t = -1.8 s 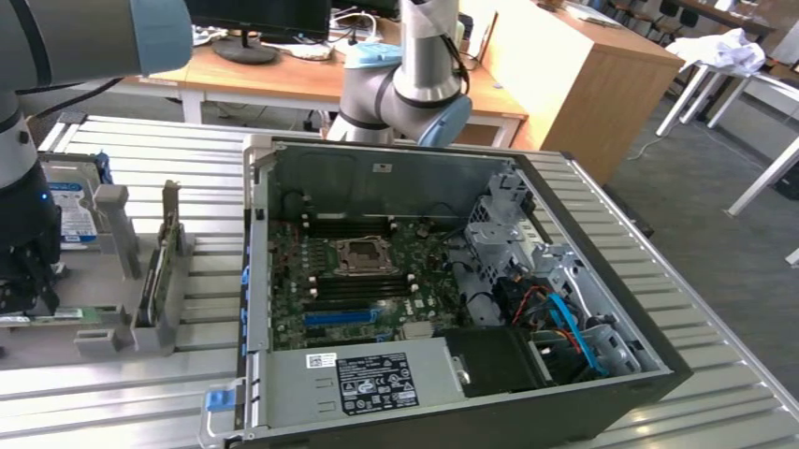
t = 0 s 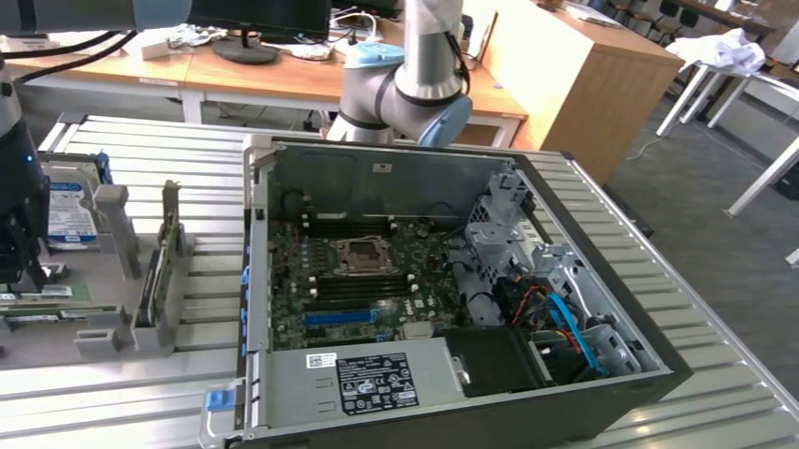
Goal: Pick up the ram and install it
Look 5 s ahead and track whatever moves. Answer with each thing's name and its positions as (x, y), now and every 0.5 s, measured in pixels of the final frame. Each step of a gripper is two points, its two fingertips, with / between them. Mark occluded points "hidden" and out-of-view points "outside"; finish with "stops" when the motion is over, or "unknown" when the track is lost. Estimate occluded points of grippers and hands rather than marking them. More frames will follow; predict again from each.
green RAM stick: (16, 293) (12, 284) (9, 276) (7, 271) (5, 263) (3, 255) (2, 246) (2, 236) (1, 227) (0, 217) (0, 207)
gripper: (34, 289)/(33, 290) (29, 280)/(28, 281) (24, 271)/(24, 273) (20, 263)/(19, 265) (17, 256)/(16, 257) (13, 248)/(12, 249) (9, 239)/(8, 240) (4, 229)/(3, 231) outside outside outside

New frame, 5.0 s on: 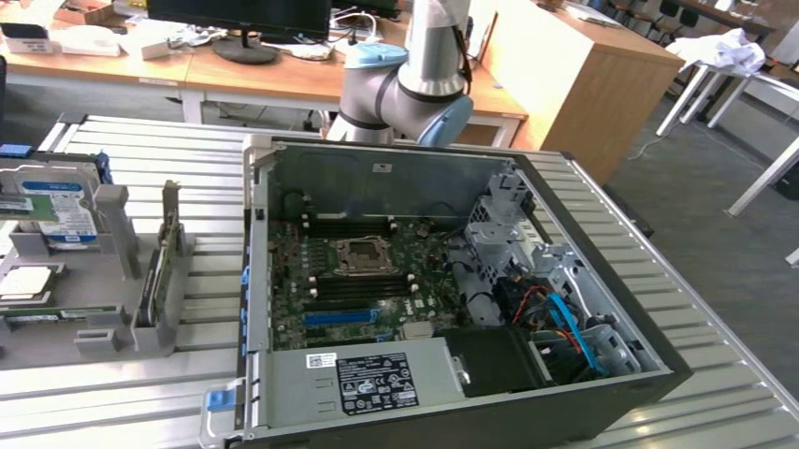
green RAM stick: (0, 207) (0, 198) (0, 190) (0, 185) stops
gripper: outside outside outside outside outside outside outside outside (6, 172)/(5, 174) (18, 173)/(16, 175) (30, 174)/(29, 176)

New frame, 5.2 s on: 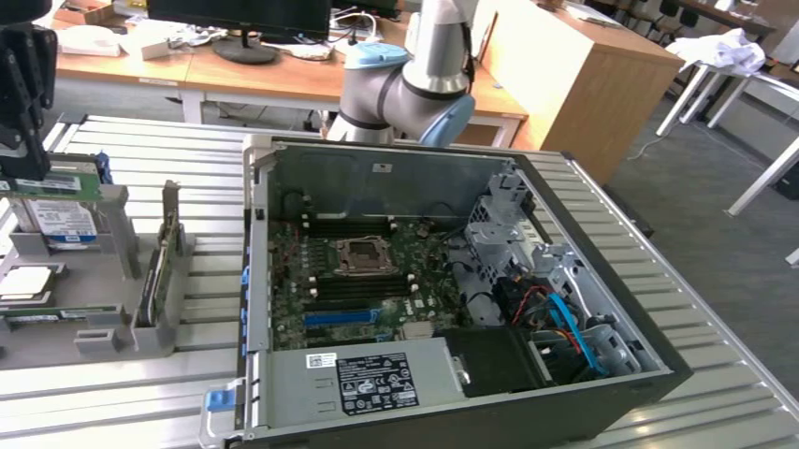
green RAM stick: (4, 185) (13, 185) (25, 186) (39, 187) (53, 188) (68, 189) (83, 190) (97, 191) (112, 193) (126, 195) (140, 196)
gripper: (35, 175)/(34, 176) (49, 176)/(48, 177) (64, 177)/(63, 179) (78, 179)/(78, 180) (94, 180)/(93, 182) (108, 182)/(108, 183) (123, 184)/(123, 185) (138, 185)/(137, 186) (152, 187)/(151, 188) (166, 188)/(165, 189) (179, 189)/(179, 191)

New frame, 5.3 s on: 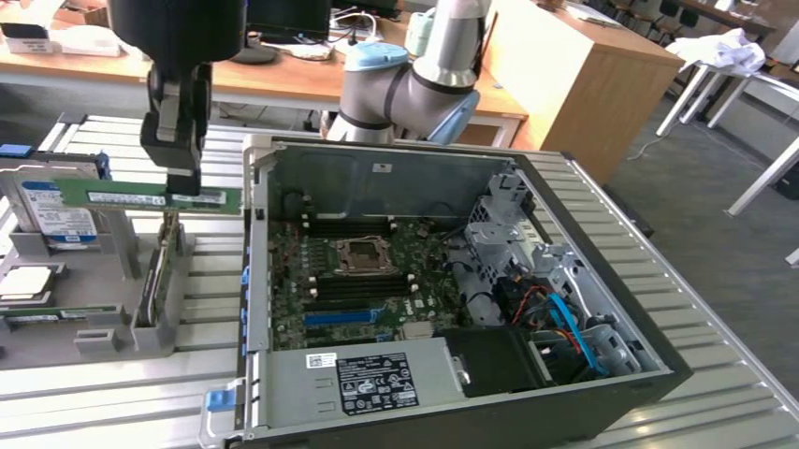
green RAM stick: (149, 197) (161, 198) (175, 199) (188, 200) (202, 200) (215, 201) (227, 202) (241, 203) (256, 204) (270, 205) (278, 206)
gripper: (187, 190)/(186, 191) (199, 191)/(199, 192) (211, 191)/(210, 193) (224, 192)/(224, 194) (236, 193)/(236, 195) (248, 194)/(248, 196) (260, 195)/(260, 197) (274, 196)/(274, 198) (288, 198)/(288, 199) (302, 199)/(302, 200) (314, 200)/(315, 201)

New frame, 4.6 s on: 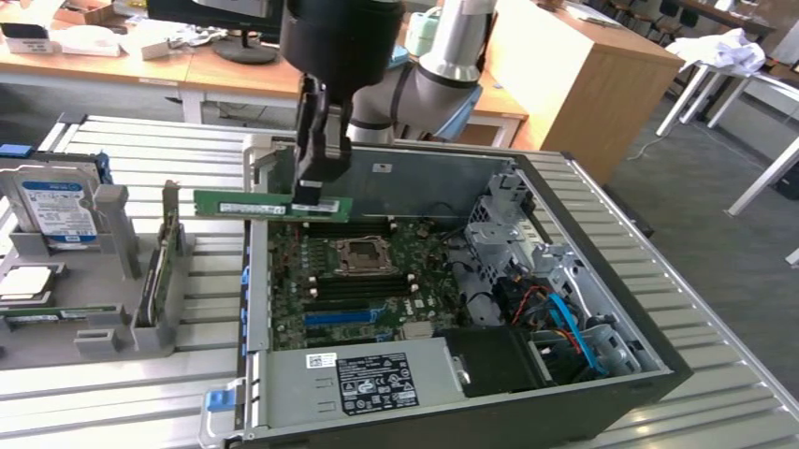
green RAM stick: (273, 206) (280, 206) (286, 207) (288, 208) (293, 209) (303, 209) (316, 210) (335, 210) (353, 211) (370, 212) (381, 212)
gripper: (304, 199)/(305, 200) (316, 200)/(316, 201) (317, 200)/(317, 201) (318, 200)/(318, 202) (322, 201)/(322, 202) (330, 201)/(330, 203) (345, 202)/(346, 203) (364, 202)/(364, 204) (382, 203)/(382, 204) (398, 203)/(399, 205) (414, 204)/(415, 205)

